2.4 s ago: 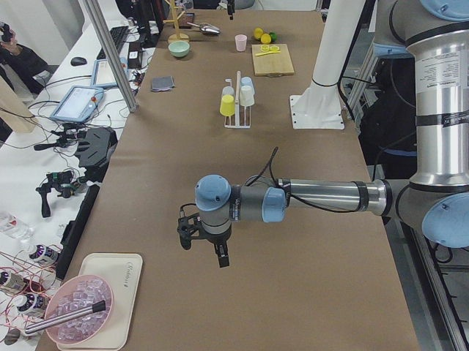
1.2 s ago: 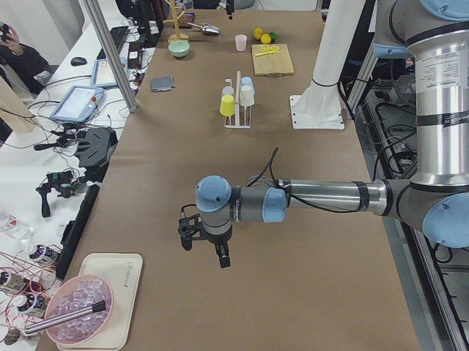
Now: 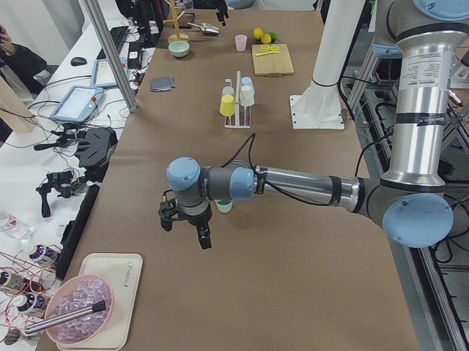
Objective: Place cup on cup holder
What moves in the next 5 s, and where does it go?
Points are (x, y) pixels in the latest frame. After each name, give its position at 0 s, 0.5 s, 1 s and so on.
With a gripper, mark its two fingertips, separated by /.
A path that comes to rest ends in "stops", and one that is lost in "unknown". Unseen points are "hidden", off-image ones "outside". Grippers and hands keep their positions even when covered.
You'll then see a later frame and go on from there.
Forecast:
robot's left gripper: (208, 245)/(205, 221) (195, 217)/(198, 196) (185, 209)/(193, 188) (193, 201)/(199, 182) (198, 199)/(204, 180) (203, 200)/(209, 182) (204, 206)/(209, 187) (203, 203)/(209, 185) (207, 202)/(212, 185) (210, 204)/(216, 186) (212, 204)/(219, 187)
robot's right gripper: (224, 25)/(227, 17) (222, 32)/(224, 25) (223, 38)/(222, 31) (224, 40)/(224, 34) (225, 41)/(225, 34) (227, 43)/(227, 36) (230, 45)/(230, 38) (233, 46)/(232, 39) (235, 46)/(235, 39) (239, 48)/(238, 41) (240, 49)/(240, 42)

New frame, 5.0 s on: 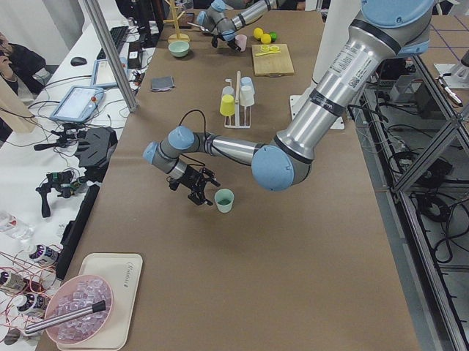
pink cup: (241, 42) (241, 43) (242, 43) (238, 42) (234, 41) (229, 40) (226, 41) (223, 42) (221, 38) (220, 35) (220, 33)
robot's left gripper: (212, 204)/(219, 187) (213, 206)/(221, 189) (215, 207)/(223, 190) (216, 209)/(224, 192) (218, 209)/(226, 192) (219, 209)/(227, 192) (220, 210)/(228, 193) stops
robot's right gripper: (240, 49)/(240, 42) (241, 49)/(241, 43) (243, 49)/(242, 44) (239, 46)/(239, 41) (233, 44)/(232, 40) (228, 44)/(228, 43) (224, 46)/(223, 47) (222, 45)/(221, 48) (219, 38)/(217, 46) (218, 30)/(214, 40) (221, 26)/(213, 36)

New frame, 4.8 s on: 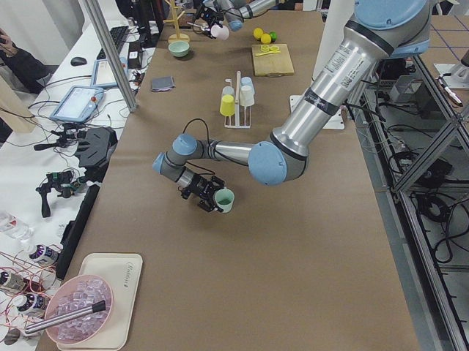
green cup: (224, 201) (224, 199) (224, 197) (226, 194) (234, 188) (241, 181) (250, 184) (254, 194) (255, 205) (249, 214) (242, 221)
pink cup: (220, 32) (221, 35) (223, 37) (224, 40) (223, 45) (222, 49) (222, 53) (222, 59) (223, 65) (226, 70) (228, 75)
robot's left gripper: (223, 211)/(230, 195) (225, 209)/(231, 197) (226, 209)/(232, 197) (223, 203)/(229, 190) (224, 194)/(231, 181) (234, 190)/(243, 178) (246, 193)/(255, 180) (252, 210)/(259, 197) (250, 218)/(257, 205) (241, 224)/(249, 211) (231, 232)/(241, 220)
robot's right gripper: (220, 27)/(214, 37) (222, 22)/(213, 31) (227, 26)/(217, 33) (230, 35)/(218, 39) (232, 40)/(220, 43) (230, 44)/(218, 46) (228, 48)/(216, 50) (226, 55)/(214, 57) (229, 61)/(217, 63) (234, 66)/(222, 69) (235, 68)/(223, 71)

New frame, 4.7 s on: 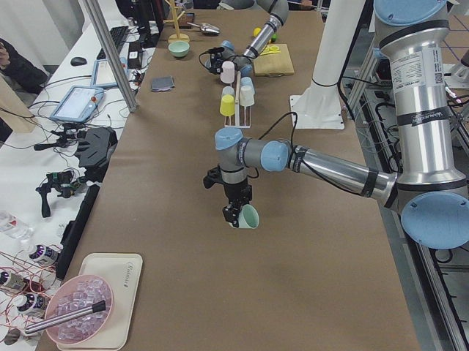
green cup: (245, 217) (240, 223) (234, 229) (228, 218) (220, 192) (217, 160) (217, 129) (221, 105) (225, 81) (235, 81) (245, 82)
pink cup: (228, 72) (228, 77) (228, 81) stops
robot's left gripper: (236, 227)/(245, 215) (227, 236)/(237, 225) (221, 239)/(232, 229) (221, 232)/(231, 222) (211, 200)/(222, 190) (208, 159)/(219, 150) (211, 135)/(222, 124) (209, 105)/(220, 95) (218, 86)/(228, 77) (241, 83)/(250, 74) (251, 89)/(259, 80)
robot's right gripper: (234, 68)/(223, 70) (235, 68)/(223, 70) (237, 66)/(221, 70) (235, 59)/(219, 64) (238, 51)/(225, 60) (236, 32)/(227, 48) (226, 22)/(224, 40) (218, 31)/(225, 44) (226, 49)/(234, 55) (234, 52)/(242, 53) (240, 49)/(245, 47)

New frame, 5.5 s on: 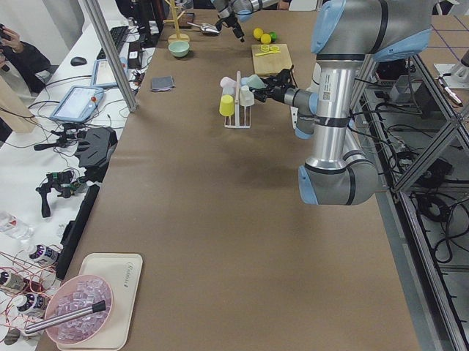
green cup: (256, 83) (253, 83) (250, 84) (247, 84) (246, 85) (245, 86) (245, 86) (245, 86) (245, 87) (245, 89) (246, 96)
robot's left gripper: (249, 88)/(257, 80) (245, 86)/(253, 78) (243, 88)/(250, 80) (240, 88)/(248, 81) (240, 90)/(247, 82) (238, 91)/(245, 83) (238, 91)/(245, 84) (238, 91)/(245, 83) (238, 93)/(246, 85) (238, 94)/(246, 87) (238, 99)/(249, 88)
robot's right gripper: (243, 41)/(243, 35) (246, 33)/(243, 27) (246, 26)/(245, 21) (245, 19)/(246, 14) (244, 17)/(246, 11) (242, 16)/(245, 9) (242, 15)/(244, 9) stops

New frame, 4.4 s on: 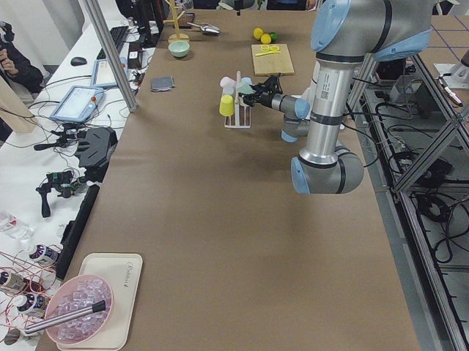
green cup: (245, 88) (246, 95) (247, 101) (248, 106) stops
robot's left gripper: (238, 94)/(246, 87) (238, 99)/(249, 88) (235, 90)/(247, 80) (217, 69)/(231, 61) (173, 87)/(189, 82) (179, 152)/(192, 141) (197, 191)/(207, 175) (207, 219)/(209, 198) (221, 238)/(216, 215) (237, 259)/(230, 234) (235, 261)/(229, 236)

